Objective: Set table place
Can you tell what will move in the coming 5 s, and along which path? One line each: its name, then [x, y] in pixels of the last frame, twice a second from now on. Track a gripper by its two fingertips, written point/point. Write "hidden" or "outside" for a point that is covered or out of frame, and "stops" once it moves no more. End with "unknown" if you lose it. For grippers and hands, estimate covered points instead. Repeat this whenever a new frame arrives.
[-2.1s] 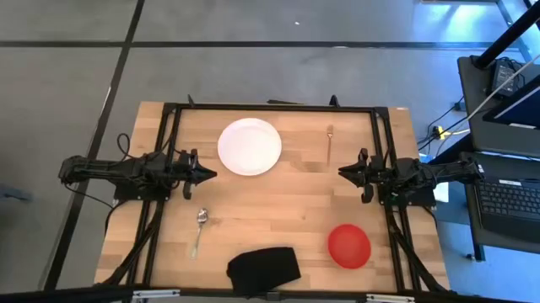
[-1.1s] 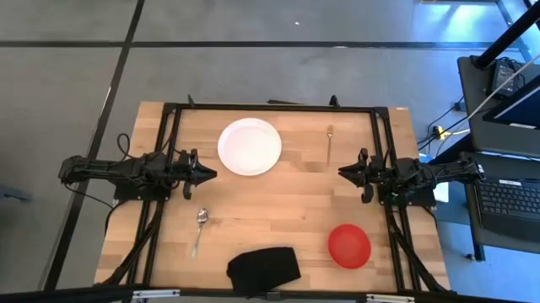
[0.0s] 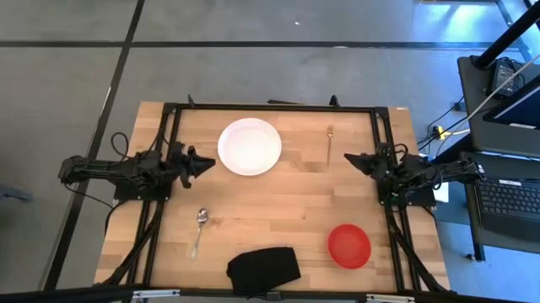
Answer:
white plate: [250, 146] [250, 146] [250, 146] [250, 146] [250, 146] [250, 147] [253, 155] [257, 173] [260, 182] [263, 188] [264, 190]
robot's left gripper: [216, 161]/[215, 163] [206, 139]/[206, 140] [241, 133]/[242, 140] [251, 148]/[253, 154] [263, 167]/[265, 171] [263, 171]/[265, 175] [267, 172]/[267, 173] [260, 190]/[260, 190] [268, 212]/[268, 212] [275, 220]/[276, 221] [287, 217]/[290, 223]
robot's right gripper: [346, 155]/[345, 154] [380, 126]/[378, 124] [327, 130]/[327, 127] [296, 131]/[297, 129] [275, 157]/[276, 155] [273, 155]/[273, 153] [273, 155]/[273, 153] [275, 149]/[276, 147] [292, 137]/[293, 134] [293, 148]/[293, 145] [314, 192]/[314, 189]

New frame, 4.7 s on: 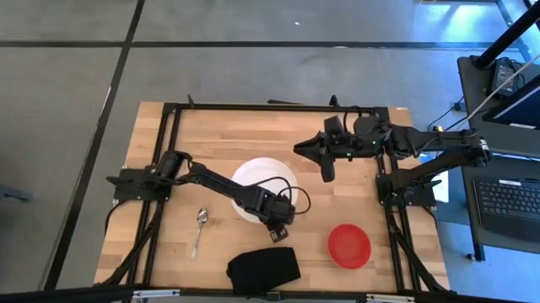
robot's left gripper: [276, 219]/[278, 223] [287, 212]/[290, 218] [281, 196]/[284, 203] [275, 182]/[277, 189] [275, 181]/[277, 189] [275, 181]/[277, 189] [275, 181]/[277, 189] [275, 181]/[277, 189] [275, 181]/[277, 189] [278, 181]/[280, 189] [284, 179]/[286, 187]
robot's right gripper: [294, 152]/[294, 150] [340, 211]/[341, 208] [359, 228]/[361, 225] [368, 235]/[369, 232] [357, 235]/[358, 232] [350, 239]/[351, 237] [345, 236]/[347, 233] [340, 235]/[344, 229] [356, 234]/[360, 225] [354, 234]/[358, 227] [356, 228]/[356, 228]

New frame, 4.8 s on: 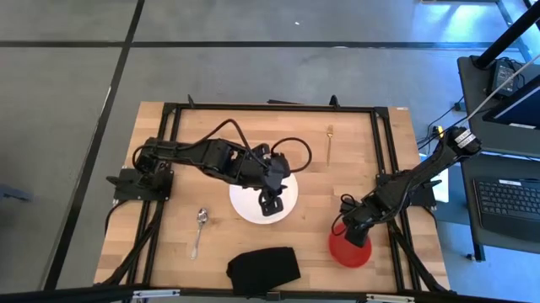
red bowl: [350, 245] [344, 248] [331, 213] [293, 195] [276, 178] [267, 185] [264, 190] stops
robot's left gripper: [284, 179]/[286, 187] [284, 181]/[287, 189] [262, 167]/[265, 174] [250, 155]/[252, 163] [250, 152]/[252, 160] [245, 132]/[248, 139] [228, 114]/[231, 119] [217, 131]/[218, 133] [207, 127]/[209, 129] stops
robot's right gripper: [356, 230]/[357, 229] [349, 232]/[349, 232] [337, 195]/[337, 195] [301, 181]/[301, 180] [285, 169]/[285, 169] [279, 174]/[279, 174] [276, 179]/[276, 179] [273, 178]/[273, 178] [272, 180]/[272, 179] [271, 181]/[274, 178] [272, 172]/[275, 168]

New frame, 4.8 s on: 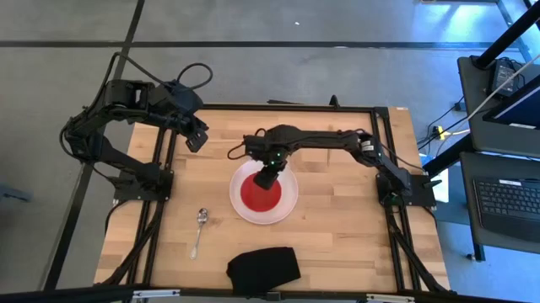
wooden fork: [329, 144] [329, 144] [329, 144] [329, 144] [329, 144] [330, 144] [330, 148] [329, 155] [318, 178] [314, 186] [311, 189]
robot's left gripper: [207, 126]/[208, 128] [207, 127]/[208, 130] [205, 123]/[208, 126] [205, 118]/[209, 122] stops
robot's right gripper: [270, 178]/[273, 175] [290, 156]/[293, 152] [320, 151]/[325, 150] [327, 150]/[331, 149] [328, 143]/[333, 143] [328, 148]/[332, 148] [331, 145]/[331, 145] [325, 156]/[325, 156] [318, 178]/[319, 178] [309, 192]/[310, 192] [308, 193]/[310, 193]

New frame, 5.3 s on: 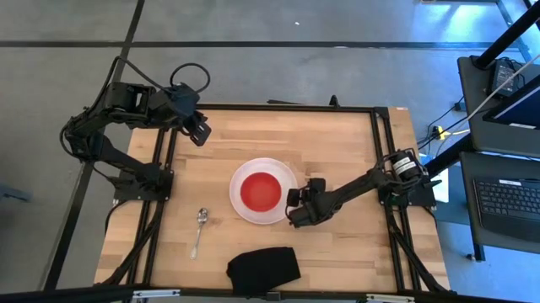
metal spoon: [199, 231] [199, 231] [199, 231] [199, 231] [199, 231] [199, 231] [199, 231] [201, 228] [211, 213] [220, 198] [235, 189]
robot's left gripper: [204, 116]/[207, 119] [201, 116]/[204, 119] [196, 144]/[199, 146] [192, 213]/[196, 214] [193, 235]/[199, 237] [194, 234]/[202, 237] [196, 235]/[203, 237] [195, 239]/[198, 240] [205, 244]/[205, 245] [217, 210]/[217, 210] [229, 193]/[229, 193]
robot's right gripper: [307, 194]/[311, 195] [314, 178]/[319, 178] [331, 113]/[335, 112] [339, 103]/[344, 101] [337, 104]/[343, 102] [336, 105]/[341, 103] [336, 105]/[341, 103] [336, 105]/[341, 103] [339, 104]/[344, 101] stops

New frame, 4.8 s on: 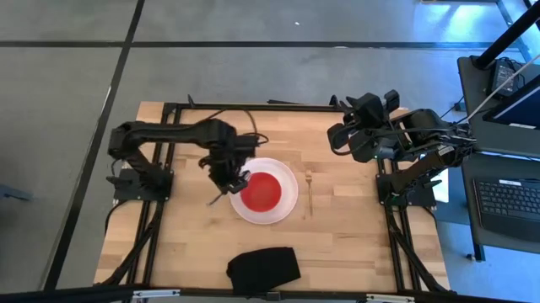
metal spoon: [229, 188] [244, 192] [252, 194] stops
robot's left gripper: [225, 193]/[225, 193] [242, 194]/[242, 194] [247, 196]/[247, 196] [247, 195]/[248, 195] [247, 199]/[247, 200] [246, 195]/[248, 198] [267, 185]/[270, 190] [256, 146]/[257, 152] [191, 120]/[191, 126] [188, 145]/[188, 150] [180, 148]/[180, 151]
robot's right gripper: [340, 103]/[345, 100] [338, 105]/[344, 101] [334, 110]/[340, 107] [334, 110]/[339, 107] [334, 110]/[339, 107] [334, 110]/[339, 107] [337, 109]/[342, 106] [358, 120]/[362, 117] [349, 144]/[352, 141] [324, 147]/[325, 142] [322, 141]/[324, 137]

